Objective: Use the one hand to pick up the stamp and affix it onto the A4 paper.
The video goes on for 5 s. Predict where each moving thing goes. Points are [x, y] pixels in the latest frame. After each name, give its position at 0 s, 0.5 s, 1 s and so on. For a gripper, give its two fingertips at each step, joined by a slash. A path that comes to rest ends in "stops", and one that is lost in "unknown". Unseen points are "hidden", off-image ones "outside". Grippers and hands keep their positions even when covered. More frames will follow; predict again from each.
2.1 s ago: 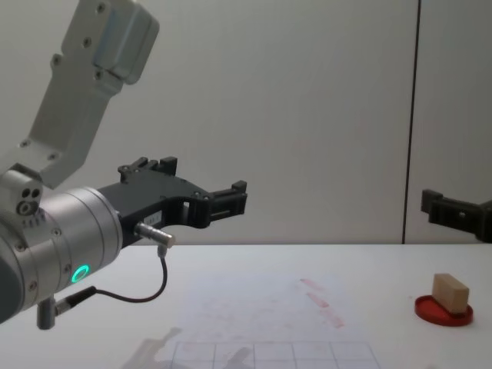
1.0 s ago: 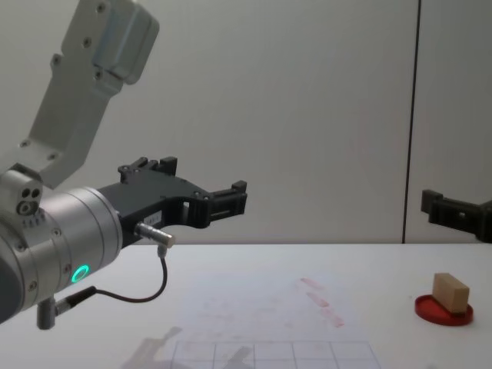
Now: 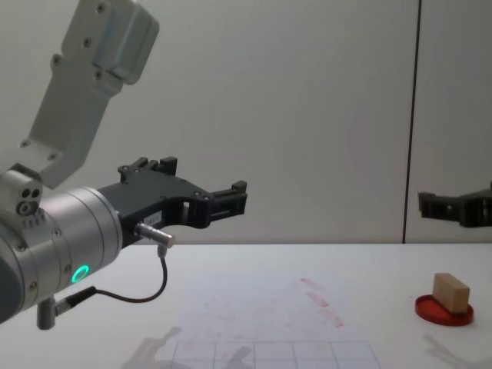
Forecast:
wooden stamp: [450, 294] [450, 294] [450, 294] [450, 294] [451, 295] [452, 295] [449, 279] [425, 214] [375, 214] [342, 243] [324, 269]
right gripper: [422, 202]/[490, 199] [430, 236]/[489, 233] [433, 263]/[487, 257] [437, 278]/[482, 272] [442, 281]/[465, 277] [444, 282]/[458, 278] [442, 266]/[456, 262] [419, 203]/[432, 200] [370, 202]/[382, 198] [336, 230]/[348, 226] [316, 255]/[330, 251]

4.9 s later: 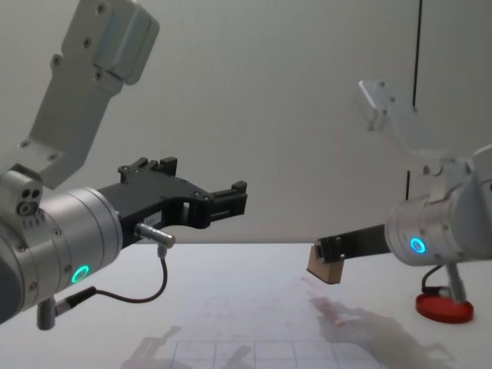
wooden stamp: [325, 264] [317, 284] [310, 296] [307, 299] [306, 300] [315, 276] [331, 238] [404, 204] [457, 235] [468, 269] [465, 288]
right gripper: [318, 251]/[331, 247] [308, 270]/[322, 266] [301, 283]/[315, 278] [298, 287]/[312, 283] [297, 289]/[310, 284] [307, 266]/[320, 261] [324, 227]/[337, 223] [398, 192]/[411, 189] [450, 222]/[463, 219] [459, 257]/[473, 254] [442, 268]/[485, 263]

